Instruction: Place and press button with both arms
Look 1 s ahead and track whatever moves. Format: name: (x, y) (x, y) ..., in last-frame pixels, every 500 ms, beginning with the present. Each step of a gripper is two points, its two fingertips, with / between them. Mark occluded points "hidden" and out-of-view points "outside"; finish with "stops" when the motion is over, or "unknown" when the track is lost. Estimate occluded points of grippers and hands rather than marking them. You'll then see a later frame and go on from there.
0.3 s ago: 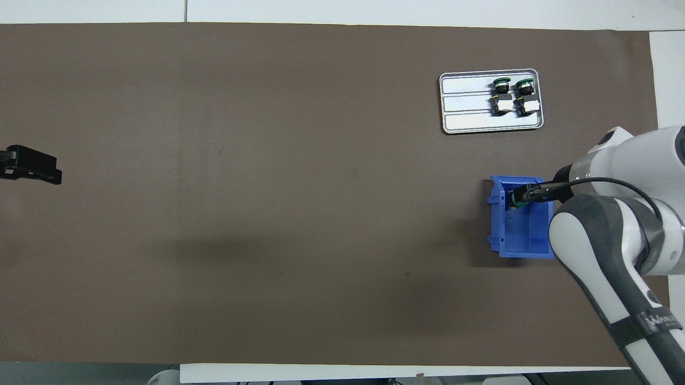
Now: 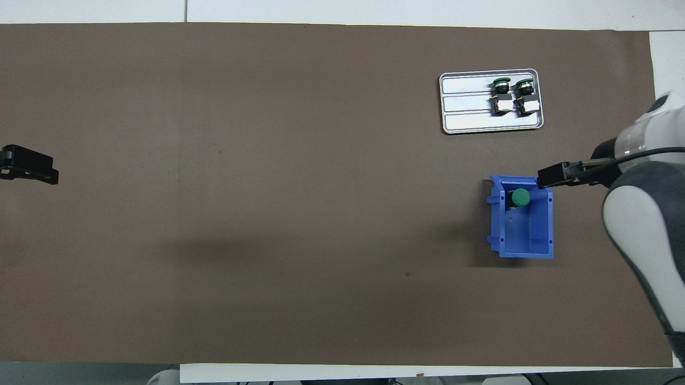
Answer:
robot's right gripper: (586, 181)/(540, 184) (668, 151)/(610, 154) (670, 148)/(611, 151)

